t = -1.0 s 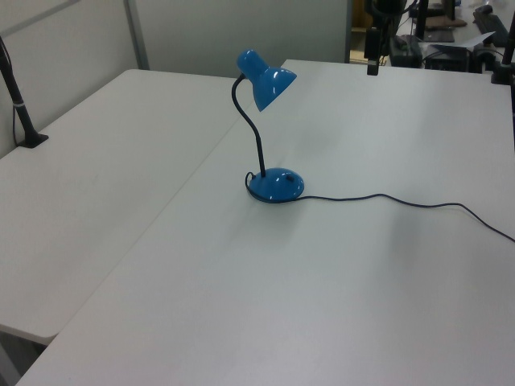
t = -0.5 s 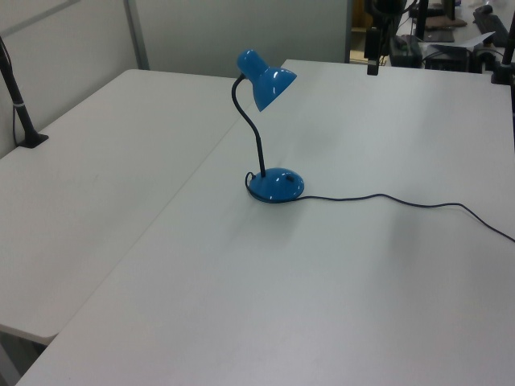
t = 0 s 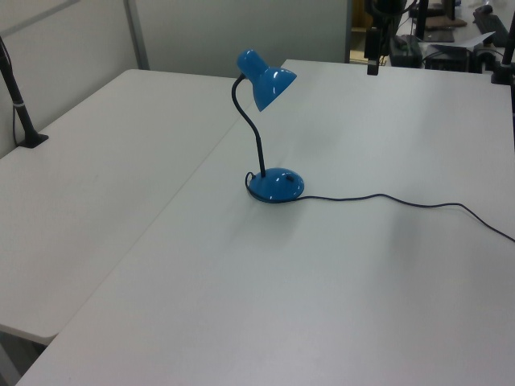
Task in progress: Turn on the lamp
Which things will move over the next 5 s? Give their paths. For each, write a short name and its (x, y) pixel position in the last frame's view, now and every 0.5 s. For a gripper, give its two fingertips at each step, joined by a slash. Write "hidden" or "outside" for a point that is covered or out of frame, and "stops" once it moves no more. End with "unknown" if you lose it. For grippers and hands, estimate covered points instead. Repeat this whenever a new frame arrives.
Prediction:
gripper: (383, 56)/(373, 74) (380, 66)/(375, 75) (378, 71)/(378, 71) (378, 70)/(378, 71) (383, 84)/(383, 85) (386, 112)/(386, 112) (350, 136)/(350, 136) (330, 154)/(330, 154) (310, 166)/(310, 167) (289, 168)/(289, 168) (288, 174)/(288, 174)

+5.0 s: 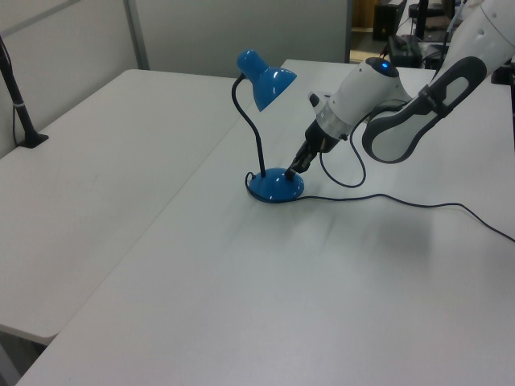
gripper: (288, 175)/(288, 175) (287, 175)/(287, 175) (285, 176)/(285, 176) (287, 175)/(287, 175) (316, 169)/(316, 170) (354, 140)/(354, 140) (367, 89)/(367, 90) (370, 74)/(370, 75) (380, 66)/(380, 66) (380, 66)/(380, 66) (381, 65)/(377, 71)

